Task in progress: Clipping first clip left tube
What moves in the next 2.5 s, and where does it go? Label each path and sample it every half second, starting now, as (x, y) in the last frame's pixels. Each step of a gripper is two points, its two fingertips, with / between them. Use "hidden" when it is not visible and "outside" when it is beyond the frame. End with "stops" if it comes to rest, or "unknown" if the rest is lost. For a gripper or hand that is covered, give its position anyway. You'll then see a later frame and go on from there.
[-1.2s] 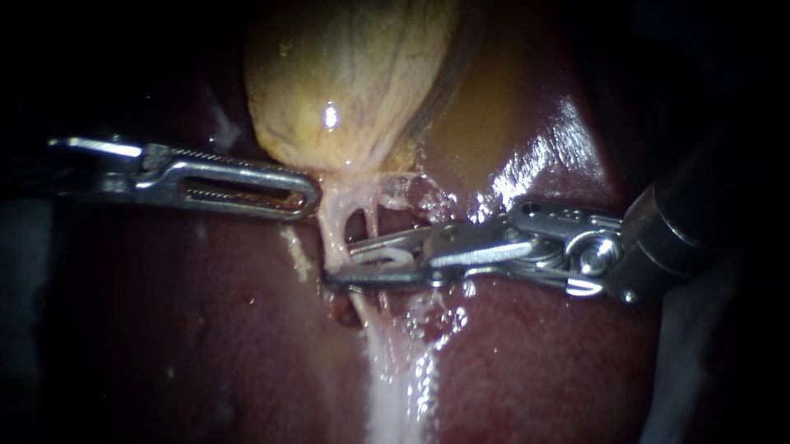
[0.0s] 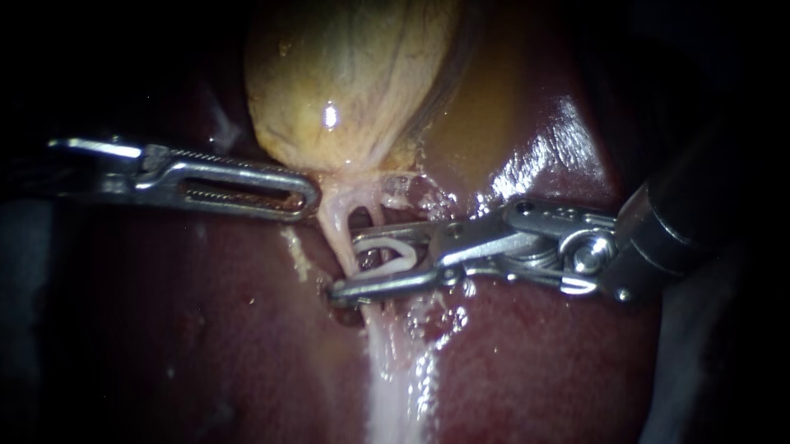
white surgical clip: (378, 261) (370, 276) (360, 300) (350, 332) (345, 340) (337, 331)
right gripper: (331, 296)/(354, 239) (324, 312)/(346, 253) (315, 338)/(330, 279) (304, 371)/(309, 313) (298, 376)/(301, 325) (292, 349)/(292, 327)

